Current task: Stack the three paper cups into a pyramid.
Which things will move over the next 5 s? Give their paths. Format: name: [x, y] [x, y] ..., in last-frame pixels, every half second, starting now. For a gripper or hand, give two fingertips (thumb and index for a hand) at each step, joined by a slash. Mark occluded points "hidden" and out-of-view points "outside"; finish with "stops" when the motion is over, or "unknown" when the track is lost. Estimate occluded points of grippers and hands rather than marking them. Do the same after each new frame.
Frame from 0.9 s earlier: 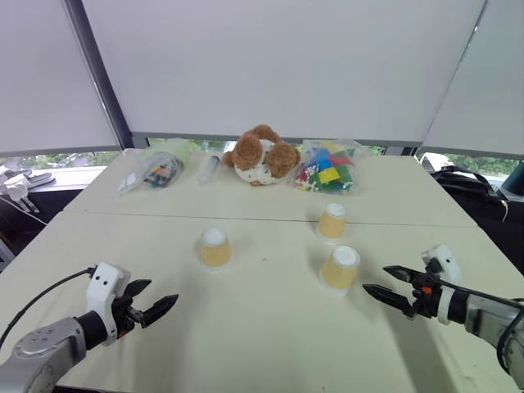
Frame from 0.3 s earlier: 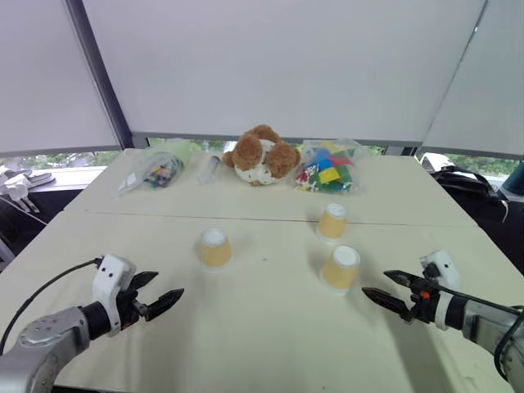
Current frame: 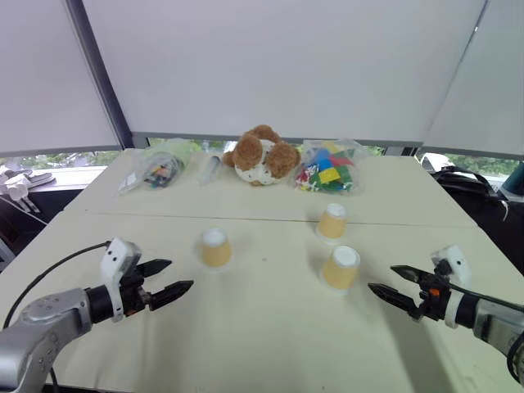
yellow paper cup: [339, 269] [339, 269] [337, 269] [285, 253] [274, 261] stops
yellow paper cup: [332, 223] [332, 223] [332, 223] [330, 223] [330, 223] [329, 223] [328, 223] [328, 222] [320, 243] [313, 262] [313, 268]
left gripper: [194, 281]/[172, 261] [216, 298]/[198, 269] [224, 311]/[206, 279] [220, 310]/[203, 278] [220, 319]/[201, 287] [230, 299]/[211, 265] [229, 292]/[209, 259] [227, 293]/[206, 259] [226, 292]/[206, 259] [223, 288]/[202, 257] [216, 280]/[195, 252]
right gripper: [368, 284]/[390, 267] [341, 274]/[365, 255] [329, 264]/[350, 249] [278, 249]/[296, 231] [264, 268]/[285, 241] [309, 218]/[333, 202] [314, 209]/[337, 201] [314, 209]/[336, 202] [305, 234]/[325, 220] [300, 255]/[318, 236] [306, 260]/[323, 238]
human hand: outside outside outside outside outside outside outside [449, 188]/[445, 186] [458, 168]/[455, 169] [470, 159]/[468, 160] [464, 161]/[461, 162]

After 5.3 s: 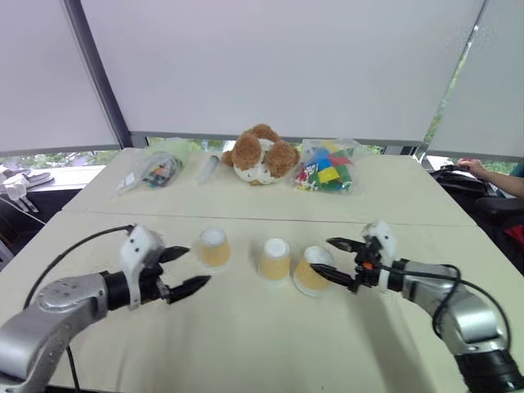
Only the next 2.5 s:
yellow paper cup: [313, 271] [314, 272] [317, 272] [320, 273] [323, 273] [318, 273]
yellow paper cup: [214, 250] [217, 248] [220, 246] [238, 231] [280, 194] [303, 228]
left gripper: [211, 276]/[190, 249] [210, 254]/[192, 233] [229, 244]/[216, 224] [253, 224]/[242, 206] [295, 186]/[282, 165] [320, 223]/[311, 200]
right gripper: [309, 264]/[326, 240] [312, 269]/[326, 240] [307, 277]/[319, 244] [316, 279]/[328, 246] [342, 276]/[358, 246] [345, 279]/[365, 251]
human hand: [460, 163]/[458, 163] [468, 171]/[463, 172] [478, 182]/[470, 185] [486, 211]/[469, 206] [494, 229]/[486, 220] [495, 230]/[484, 220]

